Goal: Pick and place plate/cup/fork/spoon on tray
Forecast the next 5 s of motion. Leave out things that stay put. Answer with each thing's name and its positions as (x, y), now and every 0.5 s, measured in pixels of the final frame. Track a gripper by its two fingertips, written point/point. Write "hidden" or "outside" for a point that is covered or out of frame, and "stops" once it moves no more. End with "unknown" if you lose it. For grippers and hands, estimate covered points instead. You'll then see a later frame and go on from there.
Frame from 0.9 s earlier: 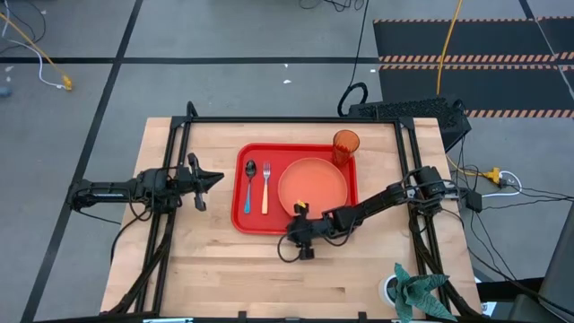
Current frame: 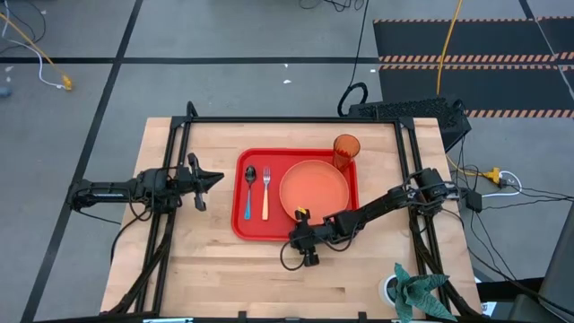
robot's right gripper: (290, 247)/(289, 238) (286, 249)/(284, 239) (304, 255)/(302, 244) (355, 233)/(355, 232) (367, 235)/(367, 235) (378, 235)/(378, 235) (378, 231)/(378, 231) (373, 226)/(373, 226) (371, 223)/(371, 223) (369, 219)/(369, 219) (367, 216)/(367, 216)

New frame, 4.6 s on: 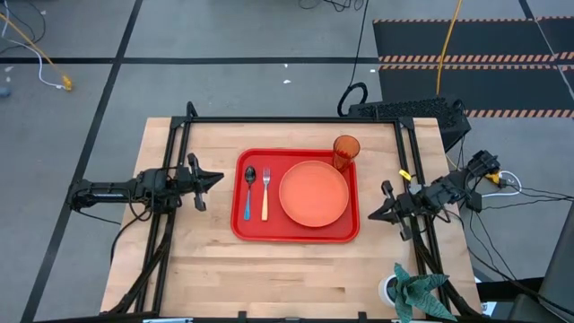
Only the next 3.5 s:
robot's right gripper: (369, 218)/(369, 218) (365, 217)/(365, 217) (360, 217)/(360, 217) (357, 208)/(357, 208) stops

